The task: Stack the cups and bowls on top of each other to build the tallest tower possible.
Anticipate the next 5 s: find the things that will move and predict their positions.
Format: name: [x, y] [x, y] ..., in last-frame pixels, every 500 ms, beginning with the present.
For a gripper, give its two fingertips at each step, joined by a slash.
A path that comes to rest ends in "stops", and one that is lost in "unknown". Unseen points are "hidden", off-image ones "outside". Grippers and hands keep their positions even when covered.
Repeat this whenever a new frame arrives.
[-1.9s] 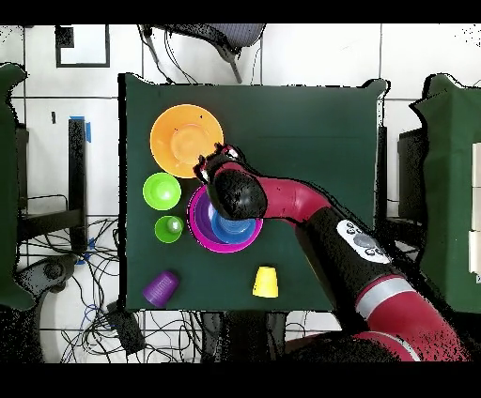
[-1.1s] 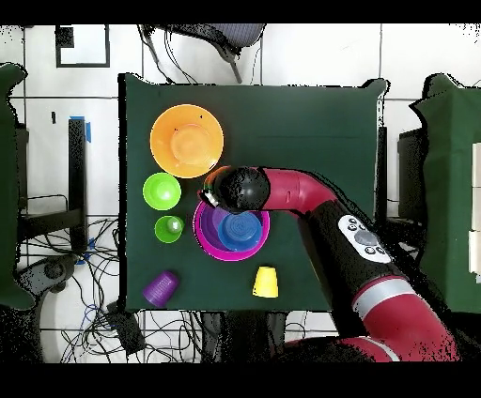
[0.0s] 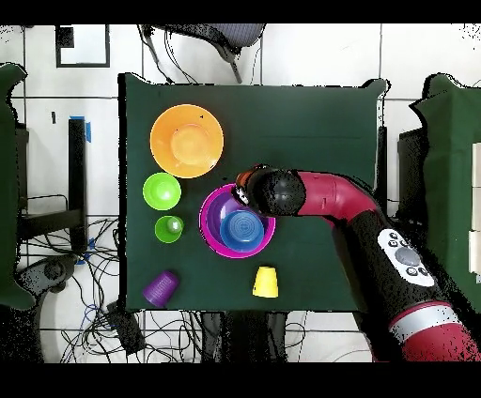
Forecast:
orange bowl: [187, 141] [187, 141] [187, 141] [187, 141] [187, 141] [190, 140] [198, 136] [206, 133] [202, 132] stops
gripper: [240, 187]/[251, 177] [224, 173]/[235, 162] [198, 158]/[210, 148] [190, 156]/[201, 146] [196, 148]/[207, 139] [208, 145]/[218, 136] [215, 144]/[227, 135] [218, 153]/[230, 145] [216, 151]/[227, 143] [212, 142]/[223, 133] [215, 136]/[226, 127]

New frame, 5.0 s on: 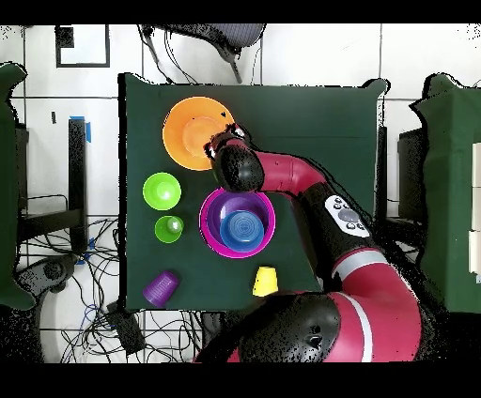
orange bowl: [199, 134] [200, 133] [203, 132] [206, 132] [208, 134] [210, 136] [210, 136] [210, 136] [210, 136] stops
gripper: [215, 137]/[227, 128] [218, 138]/[229, 129] [224, 144]/[235, 135] [229, 143]/[239, 134] [230, 140]/[240, 130] [232, 130]/[243, 120] [233, 128]/[244, 119] [235, 131]/[246, 121] [237, 140]/[247, 131] [237, 143]/[247, 134] [238, 143]/[248, 134]

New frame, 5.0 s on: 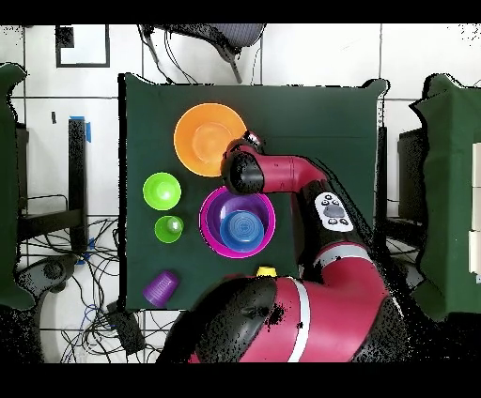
orange bowl: [211, 140] [210, 140] [210, 141] [212, 143] [218, 151] [221, 156] [226, 157] [228, 154] [224, 148] [220, 141] [214, 147]
gripper: [238, 144]/[248, 134] [239, 140]/[244, 135] [239, 141]/[245, 136] [240, 143]/[245, 139] [249, 145]/[249, 145] [251, 144]/[251, 144] [250, 138]/[250, 138] [254, 133]/[254, 133] [249, 125]/[249, 125] [247, 116]/[247, 116] [241, 119]/[241, 119]

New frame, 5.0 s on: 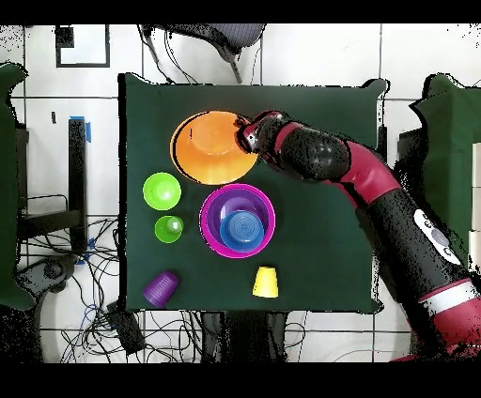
orange bowl: [214, 147] [204, 168] [200, 167] [203, 179] [205, 201] [208, 202] [216, 206] [223, 212] [226, 215] [232, 219] [238, 225]
gripper: [239, 121]/[239, 121] [226, 140]/[226, 140] [223, 137]/[223, 137] [223, 149]/[223, 149] [221, 169]/[221, 169] [223, 171]/[223, 171] [229, 174]/[229, 174] [238, 181]/[238, 181] [241, 185]/[241, 185] [245, 189]/[245, 189] [252, 195]/[252, 195]

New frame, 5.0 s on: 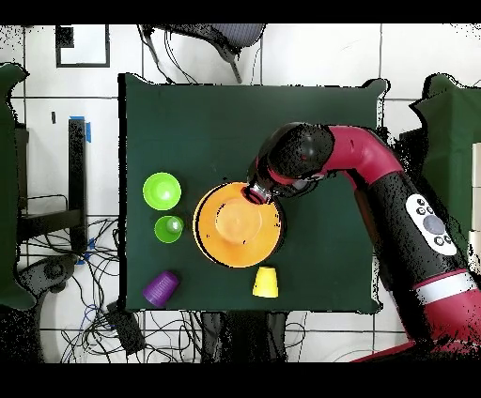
orange bowl: [238, 225] [240, 229] [251, 230] [256, 231] [254, 235] [246, 240] [238, 241] [235, 235] stops
gripper: [252, 195]/[252, 195] [256, 200]/[256, 200] [265, 202]/[265, 202] [275, 204]/[275, 204] [272, 208]/[272, 208] [264, 211]/[264, 211] [253, 211]/[253, 211] [249, 204]/[249, 204] [250, 206]/[250, 206] [251, 209]/[251, 209] [253, 209]/[253, 209]

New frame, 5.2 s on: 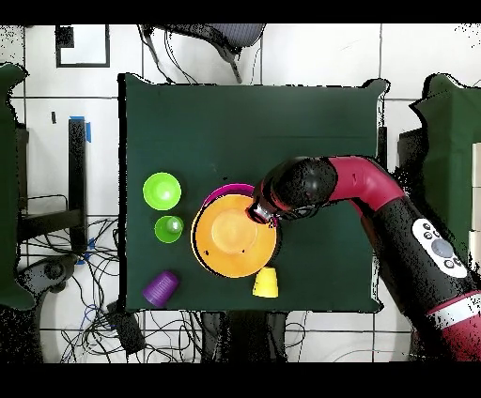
orange bowl: [234, 236] [234, 236] [233, 236] [233, 237] [232, 237] [233, 238] [235, 242] [239, 247] stops
gripper: [253, 209]/[253, 209] [253, 210]/[253, 210] [254, 210]/[254, 210] [255, 212]/[255, 212] [256, 214]/[256, 214] [256, 215]/[256, 215] [257, 219]/[257, 219] [260, 223]/[260, 223] stops

